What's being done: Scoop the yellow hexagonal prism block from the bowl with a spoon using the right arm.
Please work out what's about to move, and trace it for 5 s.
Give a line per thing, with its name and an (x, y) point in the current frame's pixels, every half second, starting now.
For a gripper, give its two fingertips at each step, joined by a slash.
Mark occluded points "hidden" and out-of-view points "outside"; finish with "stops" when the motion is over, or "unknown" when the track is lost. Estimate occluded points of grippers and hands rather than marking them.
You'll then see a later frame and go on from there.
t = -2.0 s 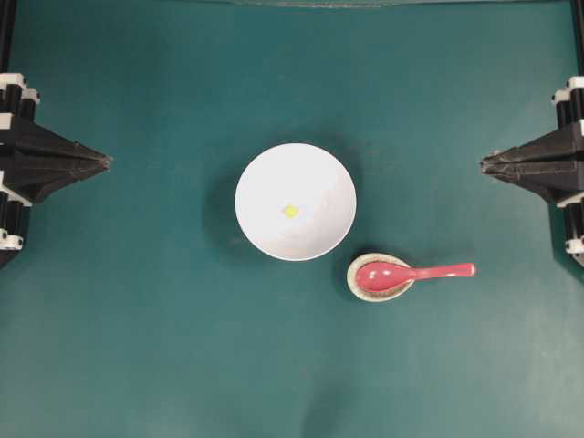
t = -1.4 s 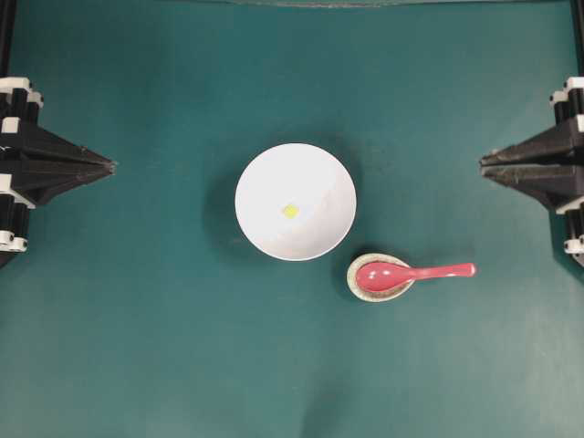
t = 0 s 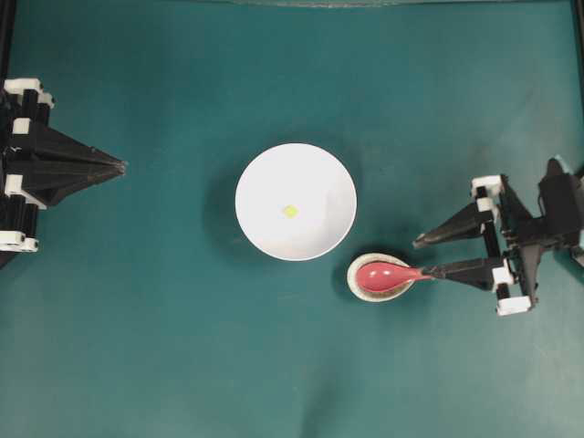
red soup spoon: (411, 275) (411, 275) (411, 275) (411, 275) (410, 275) (407, 278) (400, 265) (385, 240) (366, 225) (348, 210) (337, 200)
robot's left gripper: (115, 166)/(115, 176) (115, 167)/(115, 176) (115, 166)/(115, 175) (115, 166)/(115, 175) (116, 166)/(115, 176) (117, 167)/(116, 176) (120, 168)/(119, 177) (124, 169)/(123, 178) stops
robot's right gripper: (431, 285)/(421, 233) (433, 297)/(427, 249) (435, 296)/(429, 249) (434, 297)/(429, 249) (431, 286)/(428, 256) (427, 290)/(423, 259) (426, 280)/(422, 248) (401, 244)/(401, 212) (379, 218)/(382, 187) (353, 208)/(358, 179) (352, 208)/(358, 180)

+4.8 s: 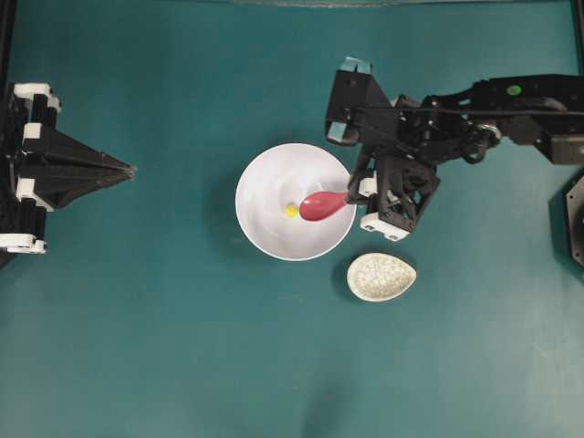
red soup spoon: (337, 201) (337, 200) (331, 201) (310, 200) (295, 198) (292, 194) (292, 189) (288, 186) (291, 179) (307, 163) (320, 154)
yellow hexagonal block: (290, 211) (291, 211) (289, 212) (271, 206) (257, 201) (252, 197) (248, 192) (248, 189) (254, 181) (270, 164) (282, 154)
robot's right gripper: (351, 210)/(357, 181) (349, 208)/(355, 180) (341, 210)/(347, 182) (319, 212)/(325, 183) (300, 204)/(307, 175) (298, 201)/(305, 172) (301, 197)/(308, 168) (295, 193)/(303, 165) (299, 191)/(306, 163) (320, 176)/(327, 145) (346, 167)/(352, 135)

